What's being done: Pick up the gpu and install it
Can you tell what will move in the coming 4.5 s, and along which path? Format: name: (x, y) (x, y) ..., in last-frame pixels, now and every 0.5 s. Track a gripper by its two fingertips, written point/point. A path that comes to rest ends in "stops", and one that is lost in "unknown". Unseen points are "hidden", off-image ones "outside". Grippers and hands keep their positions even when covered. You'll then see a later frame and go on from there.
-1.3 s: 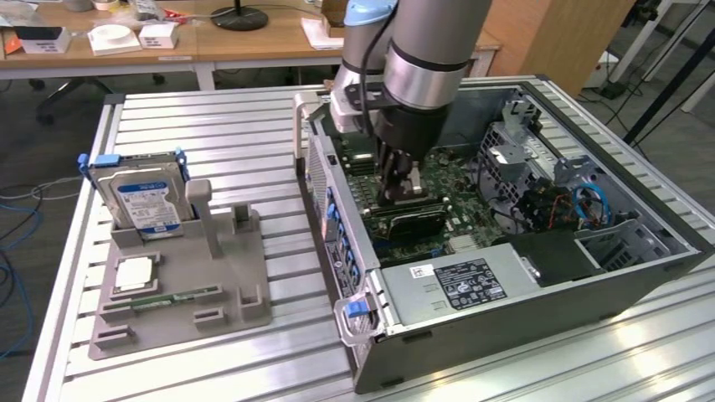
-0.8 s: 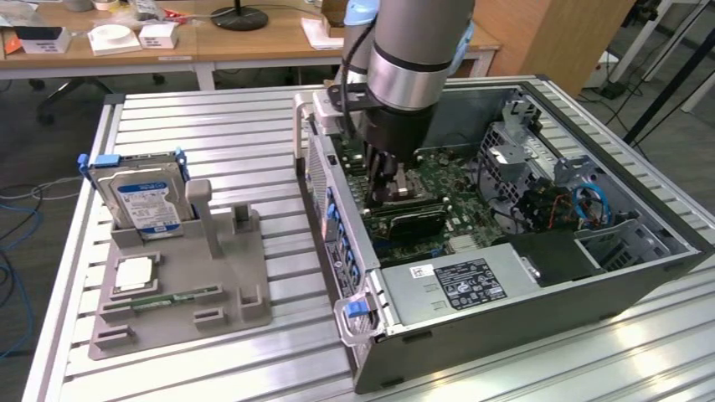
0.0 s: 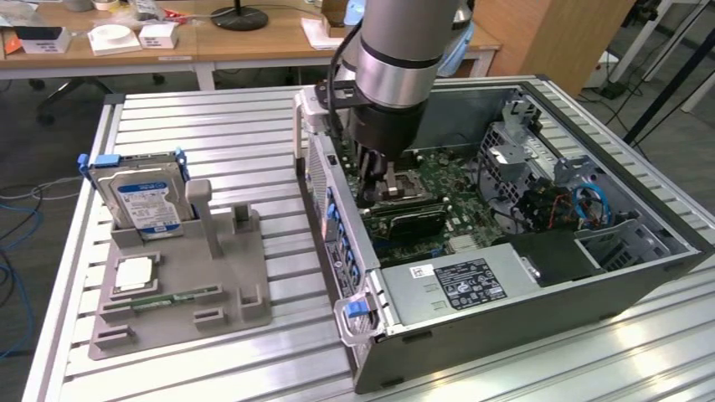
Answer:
gripper: (365, 205)/(365, 206) (360, 206)/(360, 206) (356, 207)/(356, 207) (355, 207)/(355, 207) (354, 208)/(354, 208) (354, 210)/(354, 210) (356, 210)/(356, 210) (361, 209)/(361, 210) (371, 208)/(371, 208) (379, 206)/(379, 207)

